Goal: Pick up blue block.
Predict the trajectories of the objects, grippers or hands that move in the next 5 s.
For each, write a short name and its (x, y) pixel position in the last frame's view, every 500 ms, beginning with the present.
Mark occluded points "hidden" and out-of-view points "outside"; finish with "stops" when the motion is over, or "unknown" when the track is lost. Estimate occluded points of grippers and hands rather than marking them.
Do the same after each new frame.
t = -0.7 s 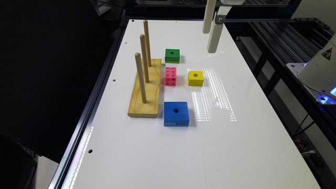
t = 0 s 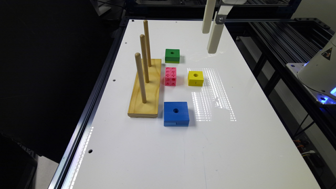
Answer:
gripper: (203, 33) (196, 42) (190, 48) (185, 67) (182, 81) (178, 80) (173, 95) (171, 96) (171, 101) (171, 103) (169, 108)

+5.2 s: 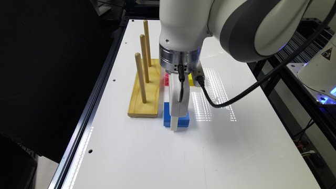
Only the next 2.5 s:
blue block: (176, 114) (176, 114) (176, 107) (178, 96) (180, 85) (181, 79)
gripper: (169, 108) (169, 108) (169, 100) (170, 89) (172, 78) (173, 70)

